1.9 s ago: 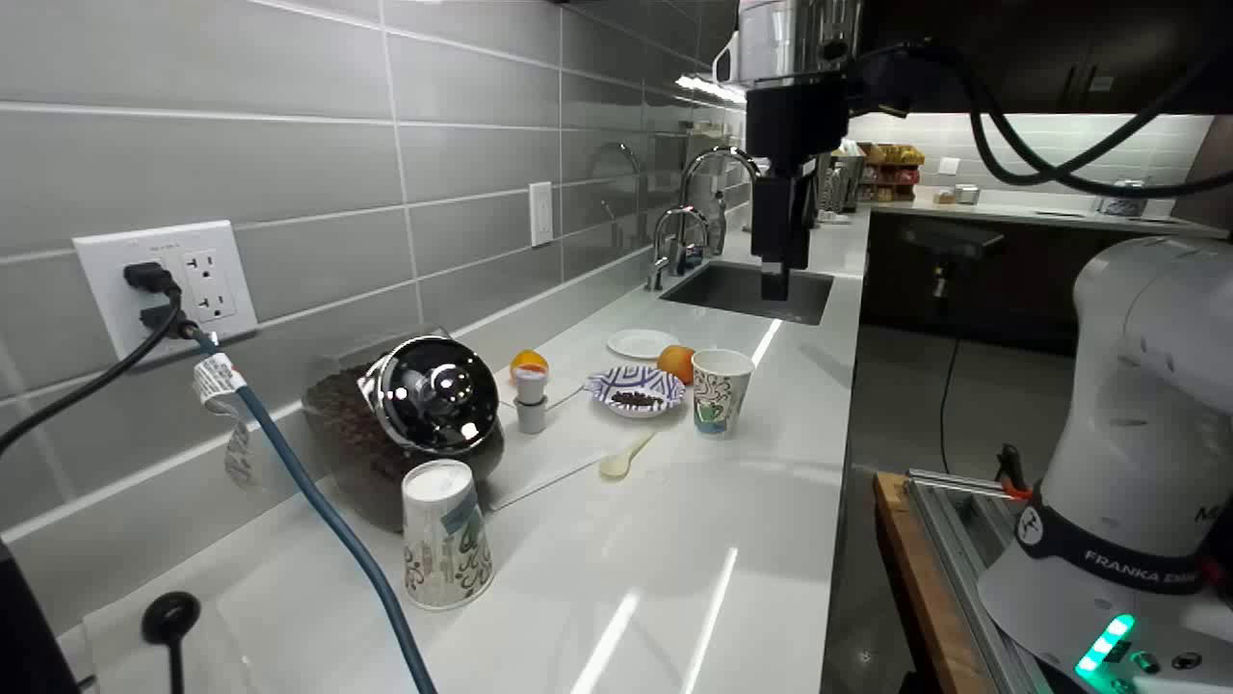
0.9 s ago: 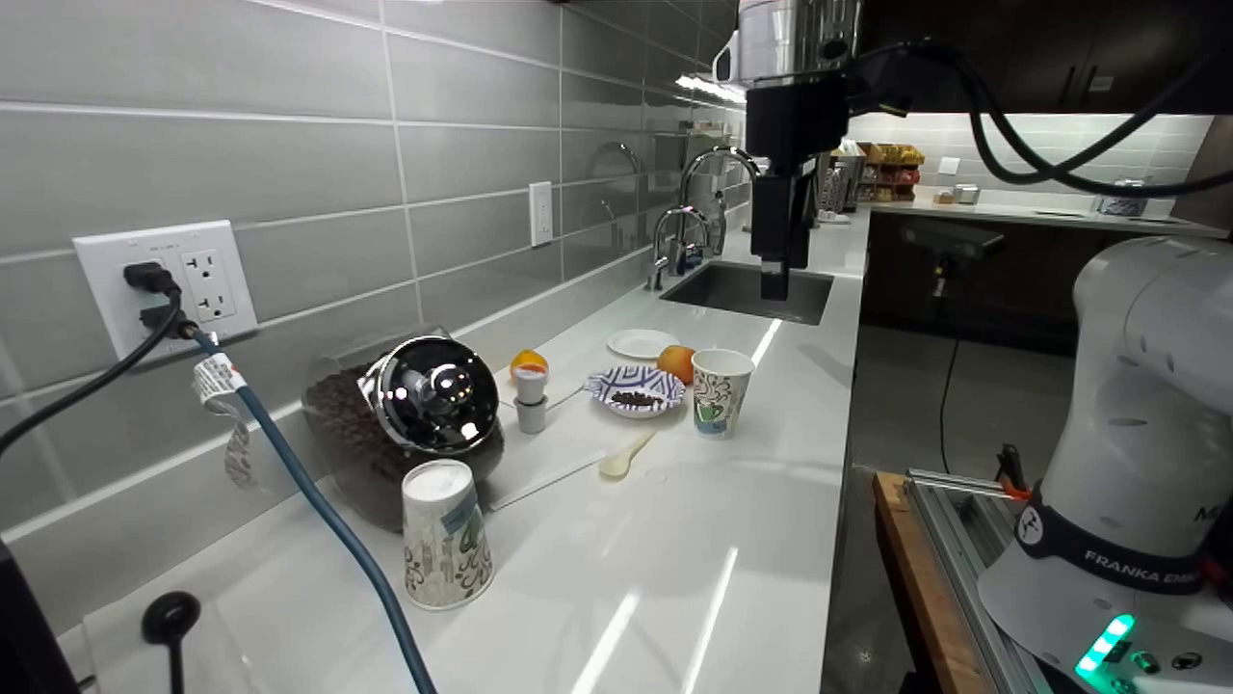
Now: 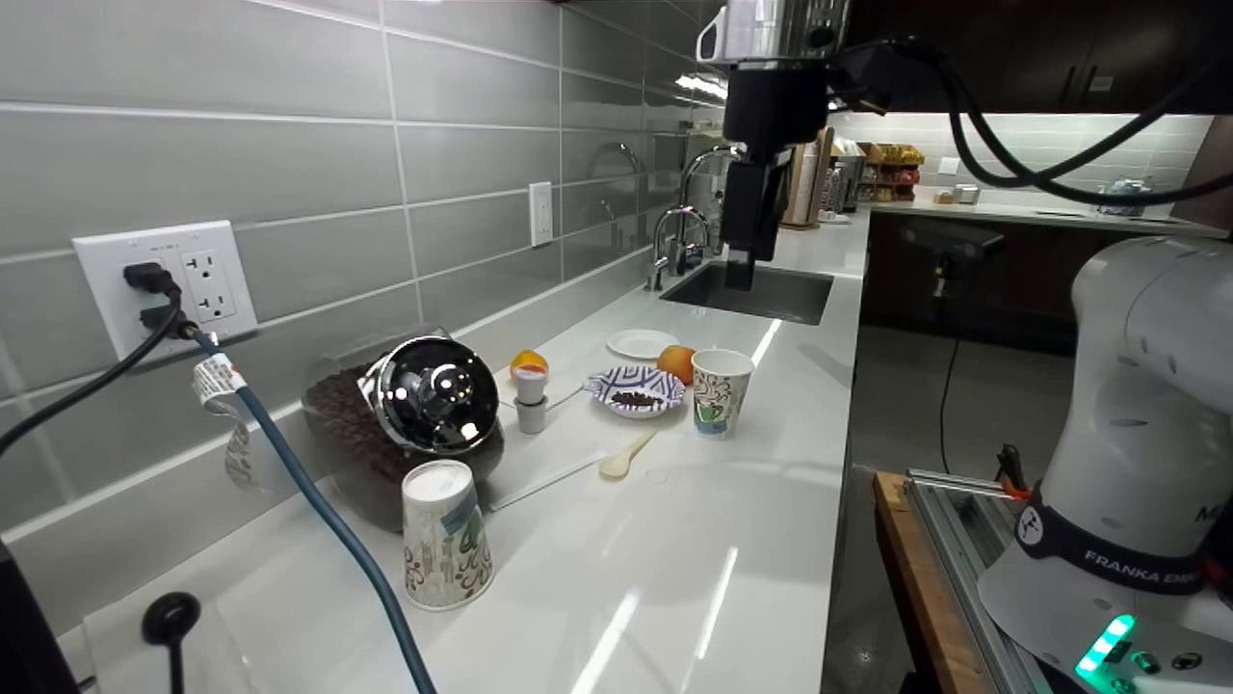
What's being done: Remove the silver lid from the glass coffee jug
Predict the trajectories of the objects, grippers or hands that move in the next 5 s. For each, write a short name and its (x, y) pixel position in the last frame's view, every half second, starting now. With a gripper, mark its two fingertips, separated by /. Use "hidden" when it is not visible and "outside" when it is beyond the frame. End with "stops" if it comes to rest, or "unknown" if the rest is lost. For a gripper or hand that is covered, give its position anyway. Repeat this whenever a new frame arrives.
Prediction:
gripper: (761, 259)/(738, 287) (679, 255)/(652, 282) (610, 282)/(576, 311) (550, 302)/(508, 334) (504, 331)/(445, 360) (491, 341)/(428, 371) (494, 343)/(432, 372) (493, 357)/(428, 386) (483, 362)/(414, 390) (475, 373)/(413, 397) (468, 381)/(417, 401)

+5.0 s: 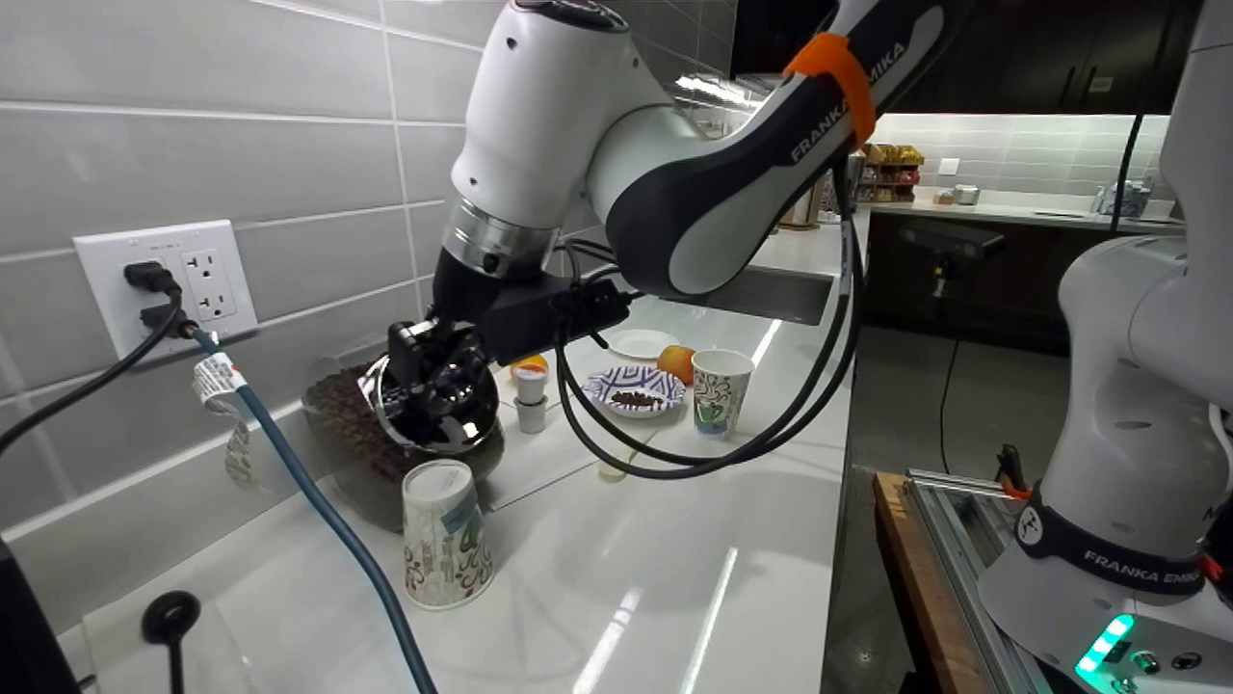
silver lid: (435, 395) (436, 395) (439, 397) (442, 378) (455, 343) (450, 341) (434, 332) (410, 324) (398, 324) stops
gripper: (468, 381)/(417, 401) (460, 383)/(424, 397) (465, 380)/(430, 394) (467, 362)/(427, 373) (483, 323)/(441, 329) (479, 321)/(437, 327) (460, 315)/(418, 319) (437, 310)/(393, 311) (423, 309)/(379, 308) stops

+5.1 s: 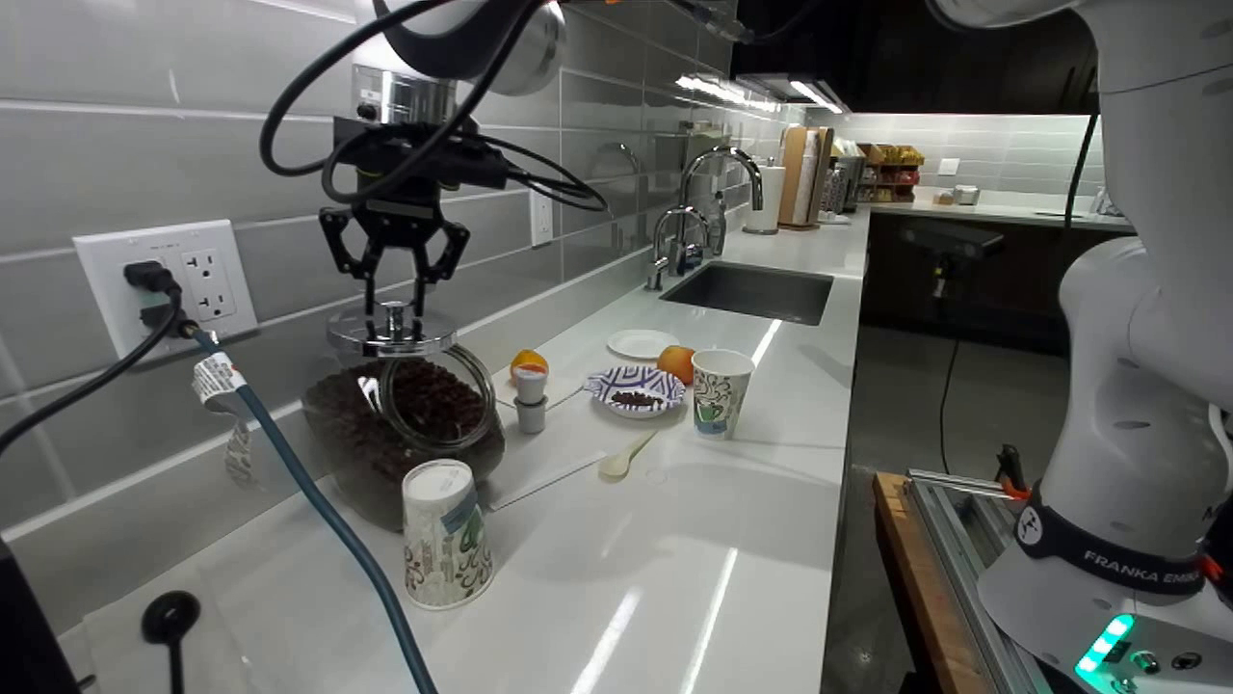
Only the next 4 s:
gripper: (416, 313)/(374, 312) (417, 314)/(375, 313) (423, 321)/(368, 323) (425, 314)/(341, 316) (407, 285)/(314, 288) (405, 279)/(319, 280) (460, 248)/(391, 239) (563, 234)/(502, 220) (698, 255)/(645, 256)

